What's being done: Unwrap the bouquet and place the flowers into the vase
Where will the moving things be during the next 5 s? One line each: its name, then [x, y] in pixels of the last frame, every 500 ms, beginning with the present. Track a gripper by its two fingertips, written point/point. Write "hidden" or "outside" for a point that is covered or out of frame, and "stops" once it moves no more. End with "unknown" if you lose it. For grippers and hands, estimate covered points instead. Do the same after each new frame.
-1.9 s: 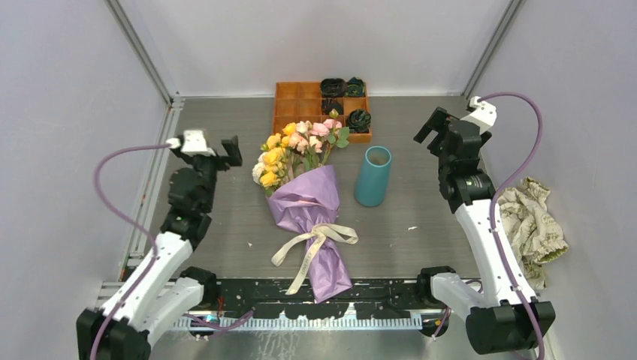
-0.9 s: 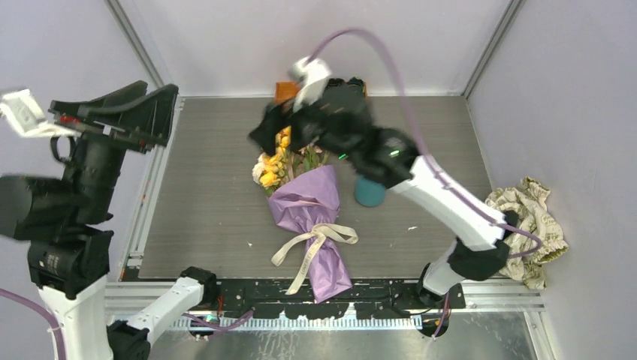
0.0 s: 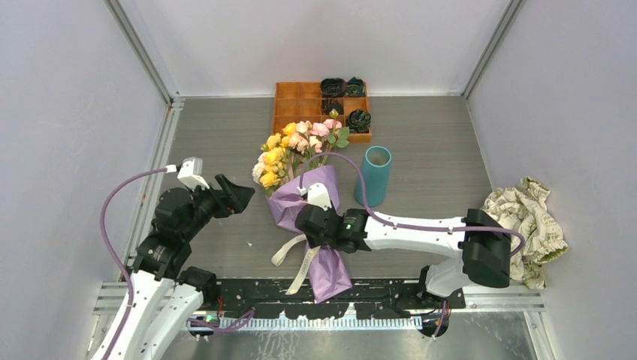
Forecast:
yellow and pink flowers: [298, 155] [298, 155] [298, 154] [301, 152] [303, 150] [305, 148] [308, 145] [311, 143] [309, 143] [306, 146] [303, 148]
purple and pink wrapping paper: [312, 225] [312, 225] [314, 224] [322, 223] [328, 220] [332, 217] [340, 213] [347, 209] [346, 206] [338, 207] [330, 207]
cream ribbon: [314, 247] [314, 248] [314, 245] [317, 241] [322, 238] [326, 233] [345, 218] [373, 204] [390, 201] [381, 214] [372, 227]
robot's left gripper: [233, 192]/[252, 189] [243, 193]/[261, 190] [269, 195]/[283, 197] [295, 204]/[306, 207] [304, 207]/[315, 208] [303, 208]/[314, 209] [313, 203]/[322, 204] [318, 200]/[326, 201] [317, 199]/[325, 199] [299, 202]/[308, 202] [275, 193]/[286, 193]
robot's right gripper: [312, 235]/[326, 228] [310, 243]/[324, 238] [319, 238]/[321, 237] [328, 227]/[328, 227] [330, 226]/[330, 226] [325, 225]/[325, 225] [350, 206]/[350, 206] [414, 180]/[414, 180] [461, 175]/[464, 175] [405, 187]/[431, 189] [334, 220]/[358, 216]

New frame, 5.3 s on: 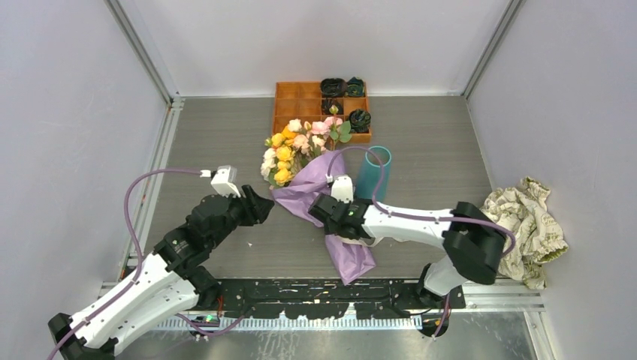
yellow and pink flowers: [301, 150] [289, 149] stops
purple and pink wrapping paper: [324, 208] [307, 209] [306, 214] [306, 217] [300, 216] [294, 216] [284, 218] stops
cream ribbon: [365, 236] [348, 231] [338, 230] [332, 228] [327, 228] [322, 228] [311, 229] [305, 229] stops
robot's left gripper: [260, 201]/[272, 201] [245, 205]/[258, 204] [265, 209]/[278, 209] [309, 200]/[326, 206] [313, 214]/[315, 214] [299, 205]/[299, 205] [279, 209]/[280, 209] [266, 199]/[268, 199] stops
robot's right gripper: [333, 225]/[348, 223] [287, 222]/[302, 218] [307, 199]/[330, 195] [340, 206]/[364, 204] [365, 199]/[389, 201] [367, 201]/[391, 203] [328, 213]/[350, 212] [306, 228]/[324, 225] [289, 228]/[308, 224] [276, 236]/[293, 230] [273, 238]/[289, 232]

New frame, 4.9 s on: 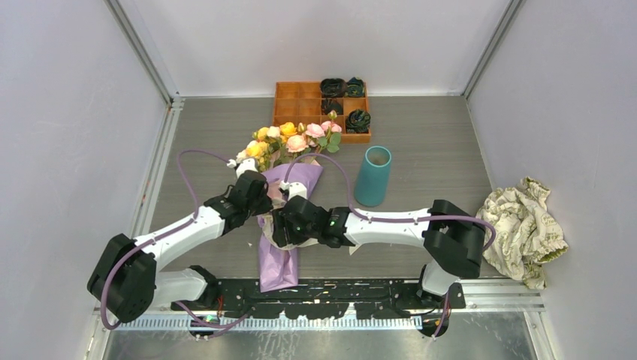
cream ribbon: [304, 234] [304, 234] [304, 234] [304, 232] [307, 224] [315, 223] [319, 227] [318, 230] stops
robot's left gripper: [267, 201]/[268, 201] [268, 201]/[269, 201] [268, 202]/[269, 201] [263, 203]/[275, 200] [254, 195]/[268, 192] [262, 204]/[271, 203] [256, 225]/[264, 223] [247, 227]/[255, 225] [247, 231]/[254, 229] stops
robot's right gripper: [274, 238]/[290, 232] [267, 235]/[283, 228] [278, 235]/[285, 231] [291, 225]/[291, 225] [321, 202]/[321, 202] [361, 181]/[365, 181] [327, 193]/[338, 191] [284, 230]/[292, 228] [277, 217]/[285, 215] [286, 222]/[293, 220] [286, 223]/[296, 220]

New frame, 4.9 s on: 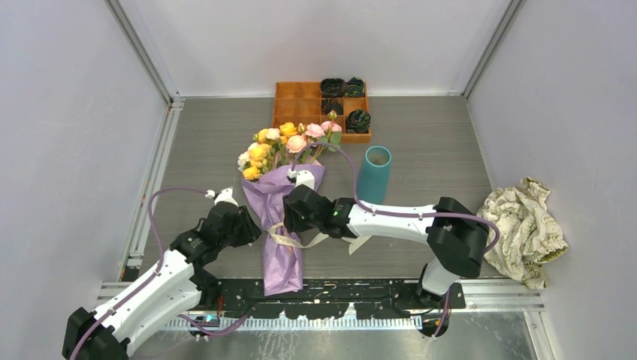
purple and pink wrapping paper: [283, 220] [282, 219] [282, 219] [282, 219] [283, 219] [285, 220] [285, 220] [285, 220] [284, 219] [292, 217] [312, 216]
cream ribbon: [317, 233] [317, 233] [317, 233] [317, 233] [318, 233] [318, 233] [318, 233] [318, 233] [318, 230] [325, 226] [338, 227]
robot's left gripper: [251, 232]/[258, 230] [251, 231]/[259, 229] [251, 232]/[259, 230] [251, 232]/[259, 230] [259, 228]/[267, 226] [268, 224]/[272, 224] [269, 224]/[273, 224] [270, 226]/[274, 226] [269, 223]/[269, 223] [261, 219]/[261, 219] [246, 222]/[246, 222]
robot's right gripper: [286, 223]/[296, 220] [288, 228]/[298, 225] [282, 220]/[293, 217] [284, 220]/[287, 219] [289, 219]/[289, 218] [289, 219]/[289, 219] [288, 219]/[288, 219] [287, 220]/[287, 220] [291, 219]/[291, 219] [304, 212]/[304, 212] [333, 214]/[335, 214]

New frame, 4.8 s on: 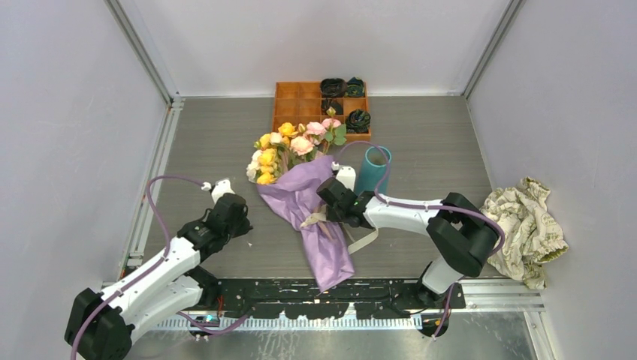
purple and pink wrapping paper: [314, 215] [309, 219] [310, 220] [311, 220] [299, 221] [290, 223] stops
cream ribbon: [339, 228] [334, 227] [334, 227] [335, 228] [328, 226] [322, 227] [321, 228] [319, 228] stops
robot's left gripper: [246, 221]/[246, 221] [273, 217]/[276, 217] [290, 226]/[295, 228] [293, 220]/[296, 221] [281, 210]/[281, 211] [268, 221]/[268, 221] stops
robot's right gripper: [332, 213]/[332, 213] [322, 216]/[336, 216] [318, 210]/[336, 209] [318, 211]/[337, 210] [319, 215]/[331, 214] [306, 217]/[321, 215] [303, 226]/[316, 224] [309, 239]/[323, 236] [306, 241]/[317, 238] [304, 207]/[315, 205] [309, 209]/[322, 206]

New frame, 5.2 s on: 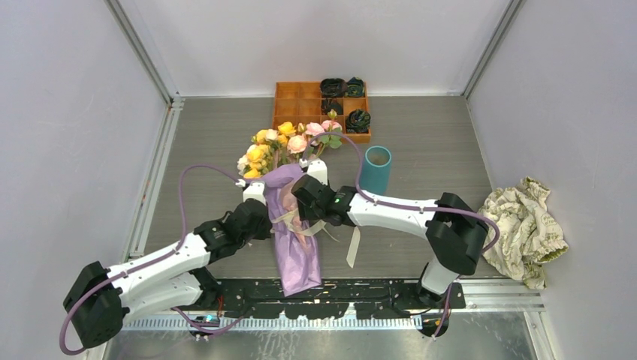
purple and pink wrapping paper: [293, 223] [293, 222] [284, 215] [282, 218] [286, 222] [288, 223] [289, 223] [285, 219] [276, 218] [264, 218] [246, 214]
cream ribbon: [316, 229] [317, 230] [304, 221] [310, 224] [319, 225] [320, 225] [318, 224] [310, 219] [297, 215] [278, 215] [246, 218]
robot's left gripper: [269, 223]/[270, 223] [271, 219]/[271, 219] [245, 211]/[245, 211] [209, 207]/[209, 207] [257, 212]/[261, 212] [271, 220]/[278, 221] [274, 226]/[277, 226] [251, 204]/[252, 204] [208, 200]/[209, 199] [187, 199]/[188, 198] [146, 182]/[147, 180]
robot's right gripper: [304, 210]/[318, 207] [296, 214]/[311, 210] [305, 211]/[320, 208] [321, 208]/[337, 205] [324, 210]/[339, 207] [321, 210]/[336, 207] [318, 211]/[334, 208] [318, 211]/[334, 208] [329, 210]/[344, 207] [343, 208]/[360, 205] [347, 208]/[364, 206]

